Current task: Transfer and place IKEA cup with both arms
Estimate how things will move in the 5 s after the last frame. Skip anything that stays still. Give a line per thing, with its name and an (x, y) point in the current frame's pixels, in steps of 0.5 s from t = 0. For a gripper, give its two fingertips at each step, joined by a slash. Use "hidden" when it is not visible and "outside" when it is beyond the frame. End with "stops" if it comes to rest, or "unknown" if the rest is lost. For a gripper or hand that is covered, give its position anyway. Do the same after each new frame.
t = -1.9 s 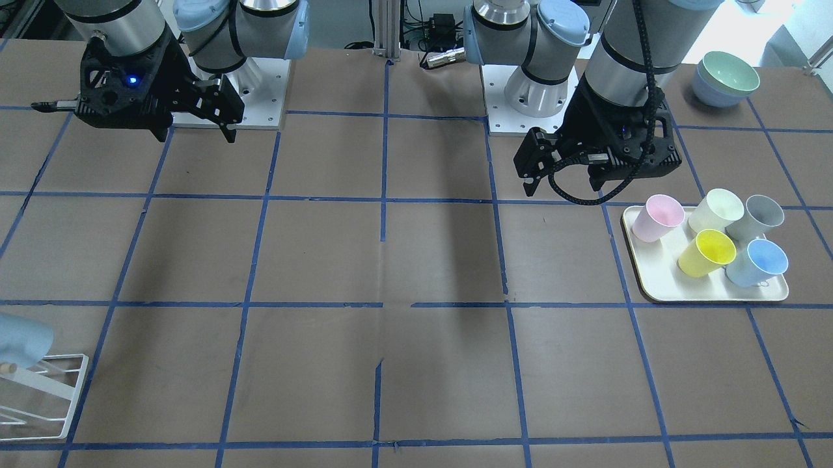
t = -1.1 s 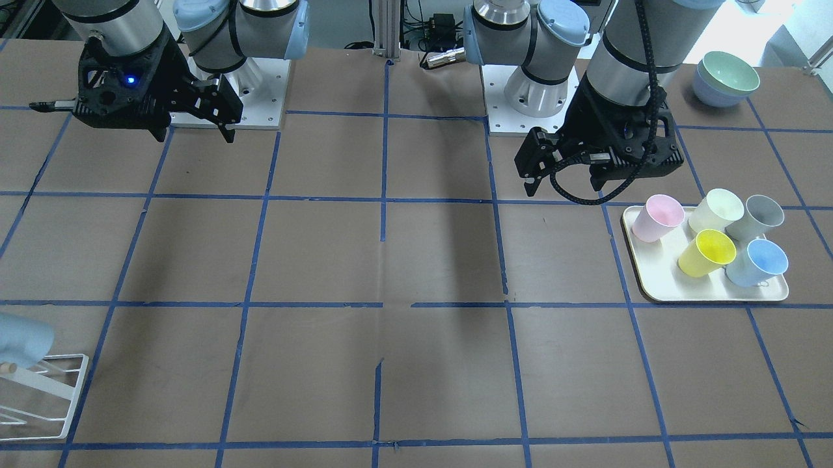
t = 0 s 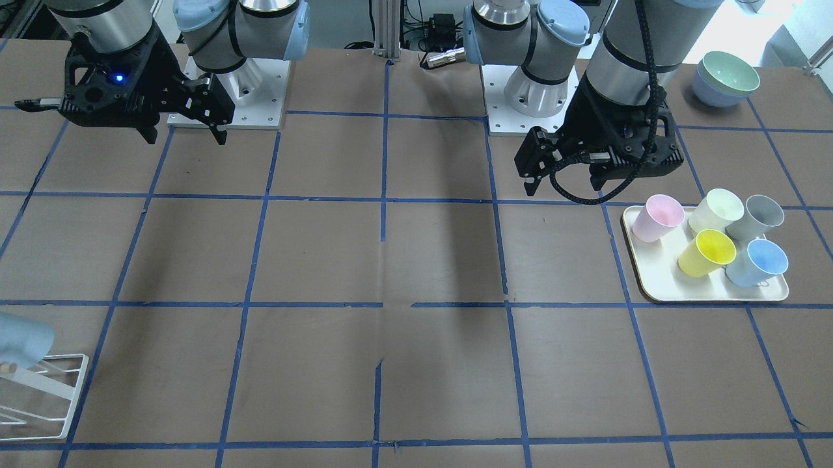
robot's right gripper: (222, 141)/(158, 140) (131, 155)/(65, 158) (59, 186)/outside (23, 227)/outside (14, 266)/outside (14, 291)/outside (21, 303)/outside (22, 314)/outside (24, 317)/outside (31, 322)/outside (30, 323)/outside

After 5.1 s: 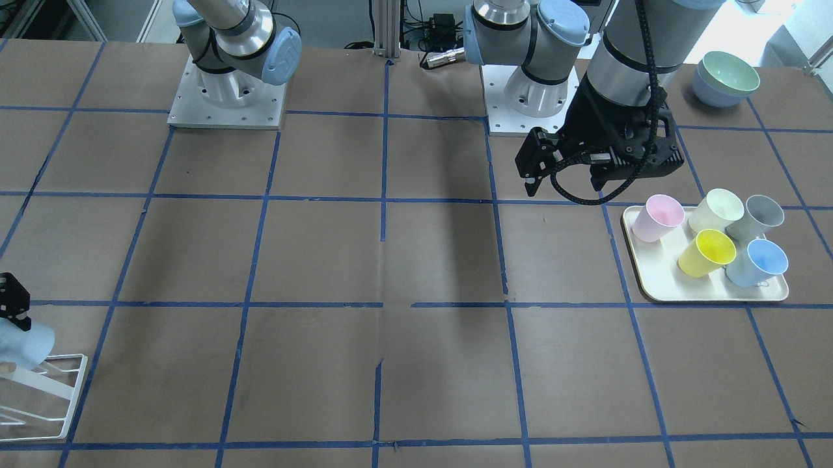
light blue cup: (22, 342) (14, 337) (5, 332) (2, 313) (2, 282) (47, 247) (175, 207) (304, 167) (366, 147) (382, 141) (399, 135)
robot's left gripper: (591, 186)/(531, 191) (591, 186)/(531, 191) (591, 186)/(532, 191) (592, 187)/(533, 191) (595, 187)/(535, 192) (618, 194)/(563, 197) (636, 197)/(594, 196) (598, 201)/(572, 190) (534, 197)/(520, 176) (495, 185)/(489, 154) (472, 165)/(467, 114)
robot's right gripper: (30, 323)/outside (24, 323)/outside (6, 314)/outside outside outside (40, 218)/outside (188, 194)/(147, 217) (324, 154)/(293, 185) (377, 97)/(359, 141) (385, 93)/(380, 135) (390, 118)/(386, 154)

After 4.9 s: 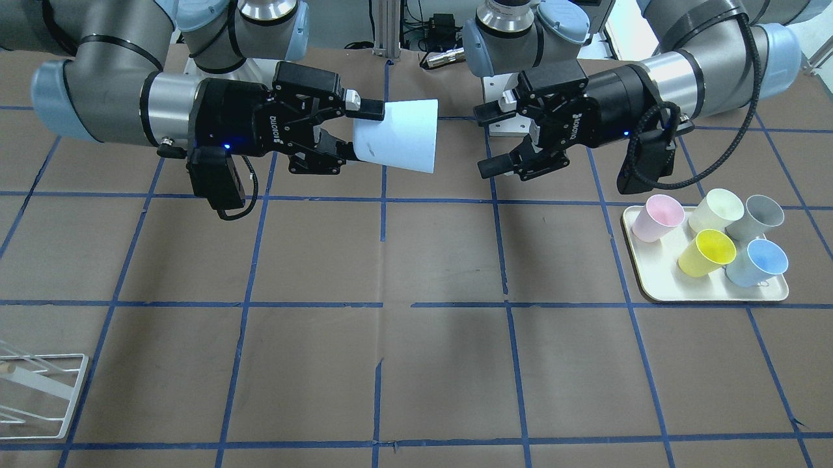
light blue cup: (397, 135) (415, 136) (417, 136) (419, 137) (422, 140) (427, 145) (439, 158) (478, 189) (557, 213) (628, 236) (669, 254)
robot's left gripper: (478, 169)/(475, 121) (453, 150)/(445, 93) (437, 139)/(426, 84) (422, 129)/(417, 106) (421, 124)/(419, 116) (422, 120)/(421, 118) (430, 136)/(430, 134) (475, 187)/(474, 186) (554, 214)/(553, 214) (612, 233)/(610, 233) (647, 255)/(645, 256)
robot's right gripper: (388, 114)/(384, 151) (405, 121)/(400, 154) (406, 119)/(400, 152) (406, 120)/(400, 153) (406, 121)/(400, 152) (381, 124)/(377, 164) (318, 164)/(316, 195) (299, 178)/(276, 192) (260, 164)/(219, 164) (226, 131)/(171, 122) (217, 127)/(157, 116)

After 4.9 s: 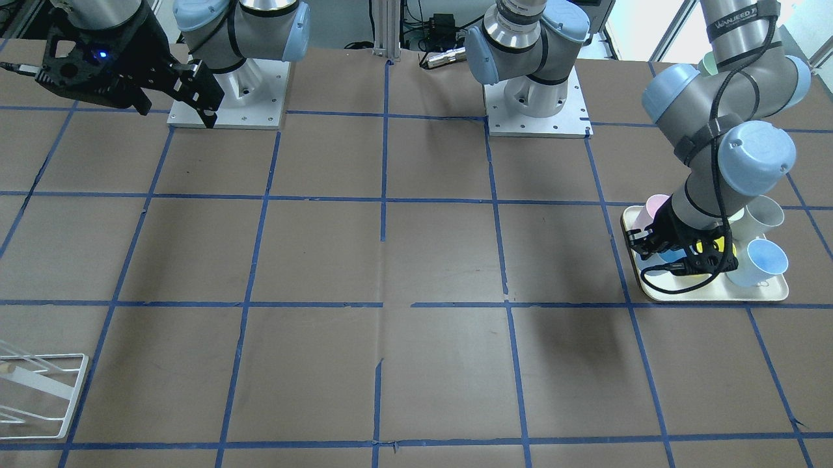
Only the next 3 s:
robot's left gripper: (643, 254)/(642, 255) (655, 255)/(653, 256) (663, 257)/(646, 258) (686, 252)/(638, 255) (666, 227)/(609, 234) (612, 196)/(549, 199) (580, 183)/(518, 182)
robot's right gripper: (214, 125)/(155, 112) (240, 137)/(180, 128) (234, 143)/(174, 134) (229, 147)/(168, 137) stops

